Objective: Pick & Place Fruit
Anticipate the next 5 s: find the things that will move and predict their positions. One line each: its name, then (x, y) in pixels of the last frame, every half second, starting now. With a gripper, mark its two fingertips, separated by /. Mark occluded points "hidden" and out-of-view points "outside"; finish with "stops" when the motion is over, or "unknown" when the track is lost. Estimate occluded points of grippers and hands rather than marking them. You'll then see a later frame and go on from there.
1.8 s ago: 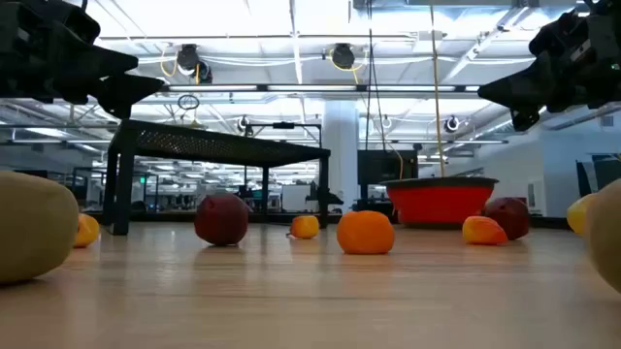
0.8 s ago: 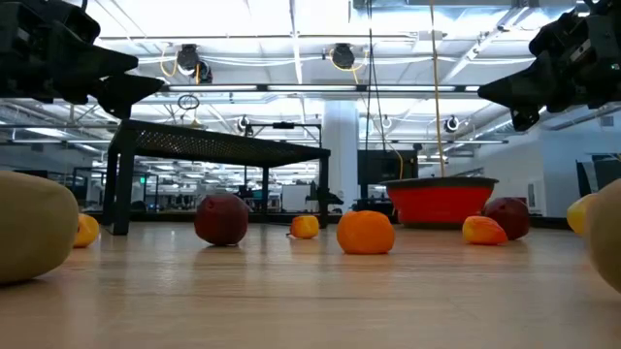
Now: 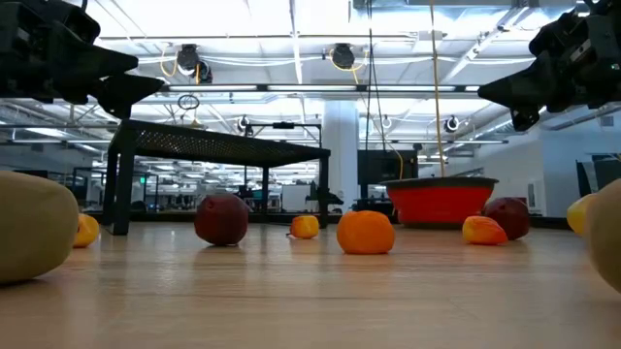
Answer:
robot's left gripper: (163, 83)/(138, 63) (163, 83)/(138, 63) (163, 83)/(138, 63) (163, 83)/(138, 63) (163, 83)/(138, 63) (163, 83)/(138, 63) (164, 82)/(138, 61) (163, 85)/(139, 55) (163, 85)/(139, 55) (163, 85)/(139, 55) (164, 70)/(138, 38)
robot's right gripper: (479, 94)/(479, 94) (479, 94)/(479, 94) (479, 94)/(479, 94) (479, 94)/(479, 94) (478, 86)/(478, 86) (472, 84)/(472, 84) (465, 70)/(465, 71) (448, 71)/(448, 71) (476, 102)/(477, 102) (493, 126)/(493, 126) (493, 130)/(501, 132)

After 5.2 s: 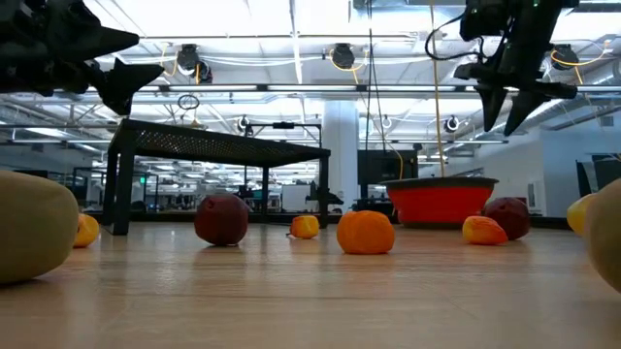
red collapsible colander: (441, 202) (441, 202) (441, 202) (430, 172) (414, 123) (397, 74) (388, 30) (396, 5) (400, 0) hidden hidden
robot's left gripper: (164, 68)/(138, 40) (164, 64)/(138, 43) (164, 63)/(138, 43) (163, 64)/(137, 42) (164, 63)/(138, 42) (162, 48)/(136, 22) (159, 28)/outside (158, 25)/outside (158, 24)/outside (160, 27)/outside (164, 36)/outside
robot's right gripper: (487, 133)/(505, 136) (481, 165)/(512, 169) (475, 192)/(502, 199) (477, 192)/(485, 194) (474, 187)/(475, 188) (430, 110)/(430, 111) (417, 41)/(417, 42) outside outside outside outside

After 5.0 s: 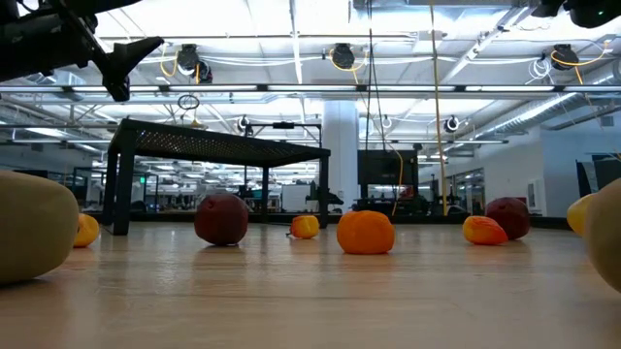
red collapsible colander: hidden hidden hidden (331, 50) (336, 44) (341, 38) (339, 34) (337, 32) (334, 27) (331, 25) (328, 26)
robot's left gripper: (164, 36)/outside (167, 46)/(152, 9) (180, 51)/(176, 19) (216, 40)/(222, 12) (249, 24)/(266, 7) (276, 18)/(298, 9) (275, 29)/(298, 25) (273, 34)/(297, 29) (280, 34)/(302, 27) (287, 31)/(295, 28) (291, 30)/(291, 30)
robot's right gripper: outside outside (372, 56)/(372, 57) (366, 72)/(366, 73) (379, 42)/(380, 42) (384, 24)/(384, 24) (380, 21)/(381, 21) (379, 18)/(380, 19) (378, 16)/(379, 17) (375, 13)/(377, 13) (364, 10)/(370, 11)

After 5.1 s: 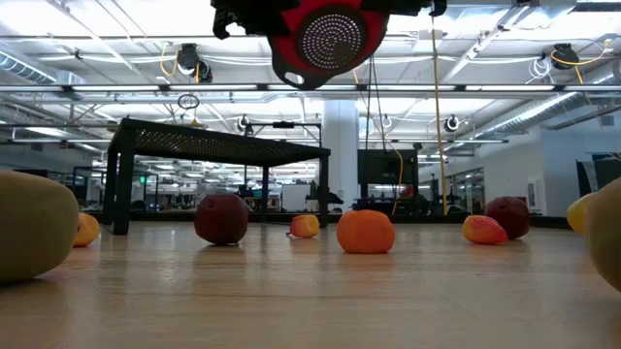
red collapsible colander: (327, 26) (317, 43) (311, 59) (301, 61) (290, 63) (279, 65) (241, 62) (205, 51) (186, 38) (179, 53) (178, 73)
robot's left gripper: (291, 30)/(291, 30) (278, 49)/(278, 48) (275, 71)/(275, 71) (268, 75)/(268, 75) (262, 81)/(262, 81) (251, 87)/(251, 86) (200, 82)/(200, 82) (161, 60)/(161, 60) (150, 57)/(150, 57) (146, 78)/(146, 78) (146, 96)/(146, 96)
robot's right gripper: (360, 8)/(369, 10) (357, 7)/(372, 13) (376, 18)/(393, 19) (392, 15)/(397, 16) (394, 14)/(394, 14) (424, 3)/(424, 3) (455, 2)/(455, 2) (463, 4)/(463, 4) stops

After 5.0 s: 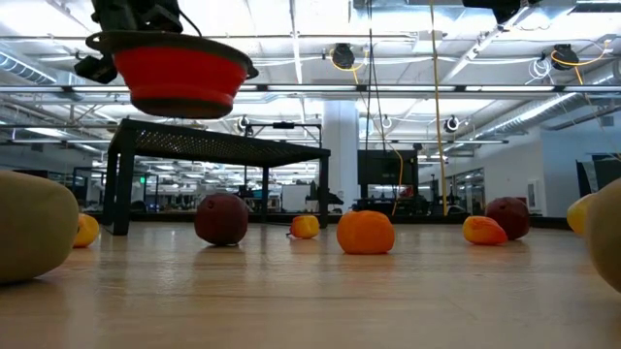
red collapsible colander: (178, 73) (176, 80) (174, 89) (175, 90) (174, 98) stops
robot's left gripper: (146, 96)/(146, 96) (144, 100)/(144, 100) (142, 109)/(142, 109) (142, 110)/(142, 110) (138, 114)/(139, 114) (136, 115)/(143, 112) (130, 118)/(150, 108) (126, 120)/(147, 111) (114, 102)/(136, 92) (102, 74)/(123, 60) (115, 41)/(116, 41)

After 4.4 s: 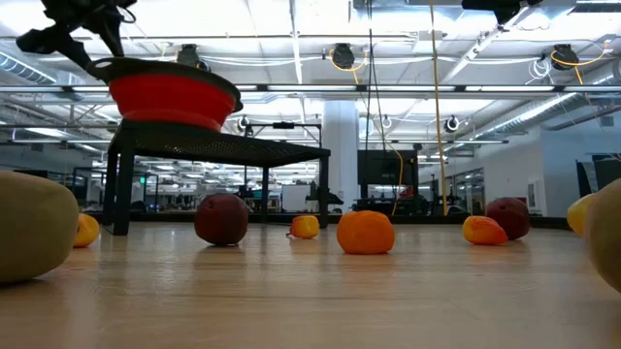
robot's left gripper: (102, 80)/(124, 66) (116, 43)/(118, 41) (148, 9)/(148, 9) outside outside outside outside outside outside outside outside
robot's right gripper: (462, 7)/(462, 7) (462, 8)/(462, 8) (456, 16)/(456, 16) (454, 18)/(454, 18) (454, 18)/(454, 18) (459, 26)/(459, 26) (463, 26)/(463, 26) (454, 19)/(454, 19) (441, 2)/(441, 2) outside outside

